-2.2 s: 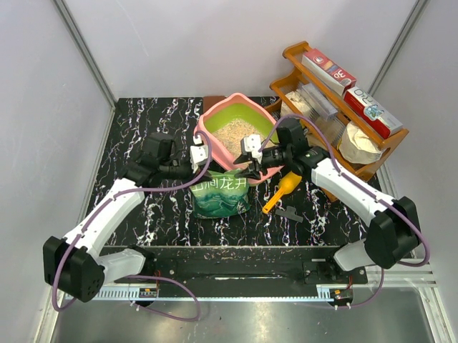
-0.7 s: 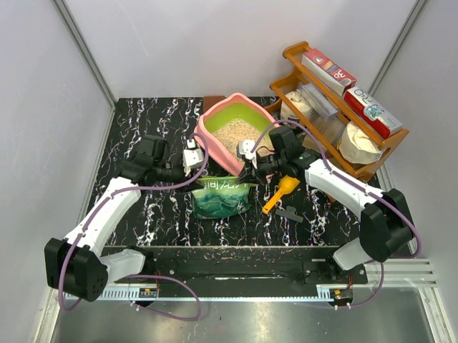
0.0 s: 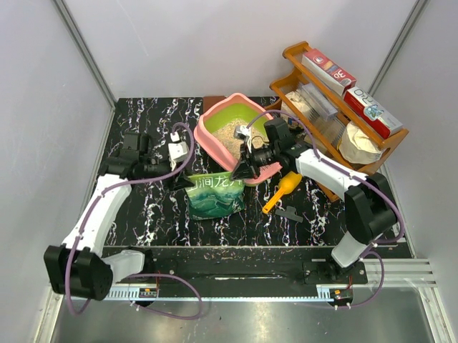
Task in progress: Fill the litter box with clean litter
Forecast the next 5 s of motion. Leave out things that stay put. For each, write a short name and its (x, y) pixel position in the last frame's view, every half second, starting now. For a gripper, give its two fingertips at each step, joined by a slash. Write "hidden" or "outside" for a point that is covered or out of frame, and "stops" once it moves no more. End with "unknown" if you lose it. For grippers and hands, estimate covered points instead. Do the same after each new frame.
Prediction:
black bag clip: (289, 214) (289, 214) (289, 214) (289, 214) (289, 214) (289, 214) (289, 214) (286, 218) (285, 202) (267, 185) (249, 177)
robot's left gripper: (194, 175)/(196, 184) (220, 170)/(222, 181) (227, 173)/(227, 174) (228, 174)/(228, 174) stops
robot's right gripper: (230, 178)/(230, 178) (231, 177)/(231, 177) (231, 175)/(231, 175) (255, 150)/(259, 144) (287, 197)/(292, 191) (292, 205)/(297, 200) (293, 214)/(295, 211) (289, 217)/(291, 214) (291, 214)/(291, 214) (270, 184)/(270, 184) (254, 180)/(254, 180)

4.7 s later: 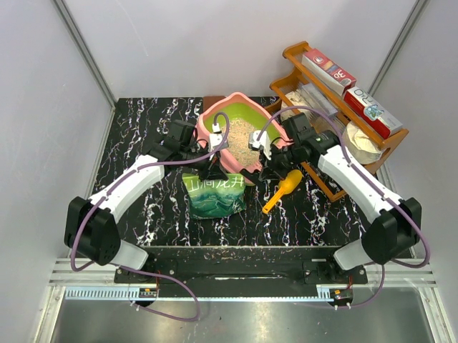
robot's left gripper: (228, 178)/(228, 178) (229, 177)/(229, 177) (230, 176)/(231, 178) (239, 173)/(240, 177) (240, 174)/(241, 180) (240, 176)/(240, 178) (240, 177)/(240, 179) (240, 178)/(240, 180) (235, 174)/(236, 181) (235, 178)/(235, 178) (236, 179)/(236, 179)
robot's right gripper: (260, 178)/(260, 178) (253, 179)/(253, 179) (253, 180)/(253, 180) (253, 181)/(253, 181) (253, 181)/(253, 181) (253, 182)/(253, 182) (254, 186)/(257, 174) (248, 186)/(250, 178) (259, 180)/(259, 180) (268, 174)/(268, 174) (263, 171)/(263, 171)

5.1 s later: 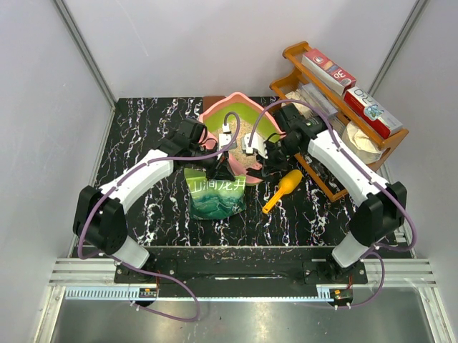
black bag clip: (257, 174) (255, 177) (253, 178) (252, 179) (248, 179) (245, 181) (239, 178) (232, 173) stops
robot's left gripper: (236, 179)/(236, 179) (236, 178)/(236, 179) (235, 177)/(235, 180) (218, 174)/(220, 181) (210, 183)/(211, 187) (211, 180)/(213, 187) (195, 173)/(200, 180) (193, 172)/(199, 178) (194, 177)/(197, 180) stops
robot's right gripper: (263, 172)/(263, 172) (261, 174)/(261, 174) (259, 177)/(259, 177) (258, 178)/(258, 178) (253, 176)/(253, 176) (249, 177)/(249, 177) (241, 175)/(241, 175) (233, 169)/(233, 169) (234, 169)/(234, 169) stops

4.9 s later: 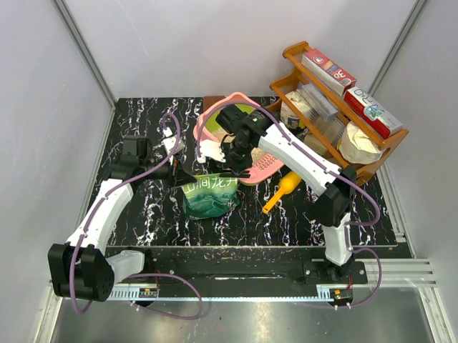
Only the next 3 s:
black bag clip: (235, 174) (235, 175) (228, 178) stops
robot's left gripper: (197, 179)/(197, 179) (197, 179)/(197, 179) (198, 179)/(198, 179) (199, 179)/(199, 179) (199, 179)/(199, 179) (195, 168)/(198, 172) (176, 145)/(192, 157)
robot's right gripper: (237, 170)/(237, 170) (236, 172)/(236, 172) (230, 175)/(230, 175) (226, 176)/(226, 176) (227, 179)/(226, 176) (226, 181)/(224, 166) (244, 156)/(258, 135)

